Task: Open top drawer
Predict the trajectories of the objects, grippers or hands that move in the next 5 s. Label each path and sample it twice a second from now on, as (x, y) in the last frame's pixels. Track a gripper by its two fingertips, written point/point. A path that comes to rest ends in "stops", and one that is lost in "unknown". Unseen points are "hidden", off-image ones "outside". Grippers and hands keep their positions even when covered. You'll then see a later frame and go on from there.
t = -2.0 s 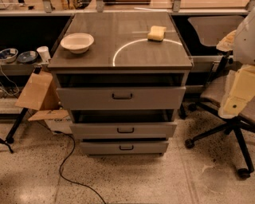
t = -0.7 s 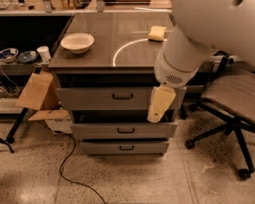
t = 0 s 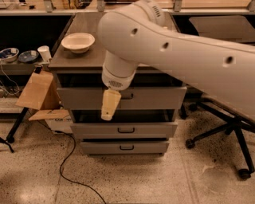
gray top drawer: (121, 92) (121, 92) (121, 92) (121, 92) (121, 92) (121, 92) (121, 92) (121, 93) (121, 94) (121, 96) (121, 99)
robot gripper: (106, 119)/(120, 76) (88, 119)/(102, 80) (83, 120)/(96, 83) (83, 121)/(94, 86) (88, 121)/(99, 87) (93, 119)/(103, 87) (96, 116)/(107, 86) (98, 117)/(109, 88) (99, 122)/(109, 91) (99, 126)/(109, 95) (102, 133)/(112, 101)

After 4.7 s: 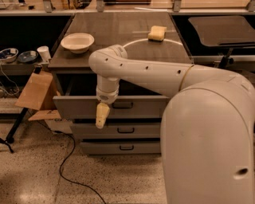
gray top drawer: (121, 97) (121, 101) (121, 103) (121, 106) (121, 108) (121, 110) (121, 113) stops
robot gripper: (100, 128)/(110, 96) (103, 136)/(113, 103) (107, 141)/(118, 107) (112, 144)/(122, 112) (116, 148)/(127, 116) (119, 150)/(133, 120) (123, 151)/(139, 125) (124, 146)/(148, 119) (125, 139)/(156, 107) (139, 124)/(159, 102) (146, 114)/(154, 99)

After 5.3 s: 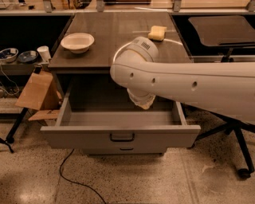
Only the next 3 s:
gray top drawer: (120, 114) (120, 114) (120, 114) (120, 114) (120, 116) (120, 119) (120, 124)
robot gripper: (147, 109)/(150, 96) (139, 112)/(142, 98) (137, 115)/(141, 100) (136, 119)/(140, 101) (132, 126)/(138, 104) (128, 135)/(136, 108) (126, 145)/(137, 113)

